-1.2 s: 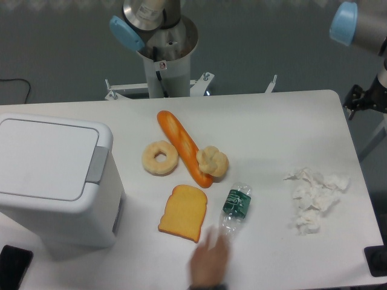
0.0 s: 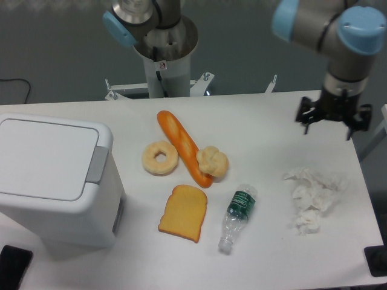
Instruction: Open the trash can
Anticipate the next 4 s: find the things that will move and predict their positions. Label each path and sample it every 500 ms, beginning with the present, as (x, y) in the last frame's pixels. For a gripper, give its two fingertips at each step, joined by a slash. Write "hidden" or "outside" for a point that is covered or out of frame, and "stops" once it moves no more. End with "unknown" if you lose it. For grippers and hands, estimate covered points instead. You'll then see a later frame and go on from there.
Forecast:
white trash can lid: (45, 159) (45, 159) (45, 159) (45, 159) (45, 159) (36, 154) (5, 136) stops
gripper: (346, 136)/(307, 131) (282, 154)/(242, 152) (206, 162)/(204, 162) (141, 168)/(141, 168) (105, 168)/(105, 168) (103, 171)/(103, 171) (103, 173)/(103, 173) (152, 171)/(104, 166) (287, 168)/(244, 165)

